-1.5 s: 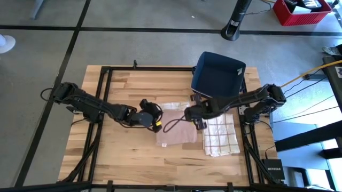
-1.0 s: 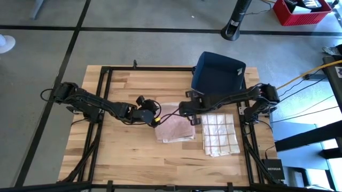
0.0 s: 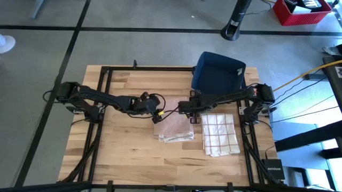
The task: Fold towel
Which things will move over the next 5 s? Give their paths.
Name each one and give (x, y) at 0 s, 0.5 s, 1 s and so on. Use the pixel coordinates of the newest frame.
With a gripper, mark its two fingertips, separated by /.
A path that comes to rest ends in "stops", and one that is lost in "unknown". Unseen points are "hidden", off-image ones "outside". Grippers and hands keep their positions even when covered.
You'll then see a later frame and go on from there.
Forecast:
white checked towel: (220, 134) (220, 134) (220, 134) (220, 134) (219, 148) (218, 153) (216, 155) (207, 158) (201, 164) (196, 160) (189, 164)
pale folded towel: (174, 122) (173, 122) (172, 122) (172, 122) (172, 122) (172, 122) (172, 122) (170, 122) (169, 122) stops
robot's left gripper: (159, 104)/(162, 109) (160, 122)/(162, 128) (157, 124)/(158, 130) (157, 126)/(158, 133) (157, 126)/(158, 133) (155, 128)/(156, 134) (170, 140)/(170, 147) (177, 153)/(179, 159) (175, 158)/(178, 162) (174, 156)/(178, 160) (174, 159)/(175, 160)
robot's right gripper: (192, 110)/(192, 103) (184, 127)/(184, 120) (189, 129)/(190, 121) (209, 120)/(210, 115) (204, 135)/(203, 130) (196, 150)/(195, 144) (212, 137)/(212, 131) (199, 158)/(199, 153) (193, 160)/(194, 154) (186, 156)/(187, 150) (185, 161)/(185, 156)

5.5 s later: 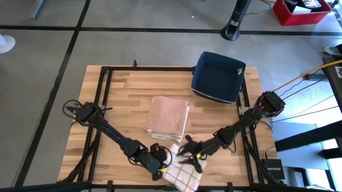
white checked towel: (183, 168) (180, 166) (177, 164) (175, 163) (175, 163) (176, 163) (168, 150) (165, 139) (167, 130) (168, 122) (168, 119)
robot's left gripper: (167, 165)/(167, 165) (160, 159)/(160, 160) (161, 156)/(161, 157) (159, 153)/(159, 155) (154, 152)/(155, 157) (152, 156)/(152, 159) (148, 146)/(148, 146) (150, 123)/(150, 123) (152, 114)/(152, 114) (155, 107)/(156, 107) (159, 105)/(159, 106)
robot's right gripper: (179, 165)/(178, 158) (169, 145)/(167, 138) (168, 148)/(165, 142) (168, 145)/(168, 144) (172, 147)/(172, 147) (173, 146)/(173, 145) (172, 143)/(172, 143) (174, 123)/(174, 122) (177, 113)/(178, 113) (181, 106)/(181, 105) (183, 104)/(184, 102)

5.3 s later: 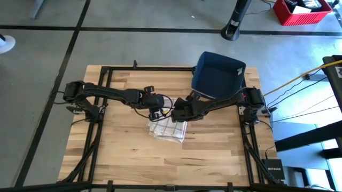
robot's left gripper: (158, 101)/(159, 106) (148, 103)/(149, 109) (139, 114)/(139, 118) (132, 114)/(132, 115) (133, 110)/(133, 111) (128, 109)/(128, 109) (129, 111)/(129, 111) (129, 108)/(129, 108) stops
robot's right gripper: (183, 104)/(186, 99) (187, 109)/(190, 101) (189, 132)/(189, 125) (198, 124)/(198, 124) (200, 119)/(200, 117) (208, 112)/(208, 110) (211, 111)/(211, 110) stops

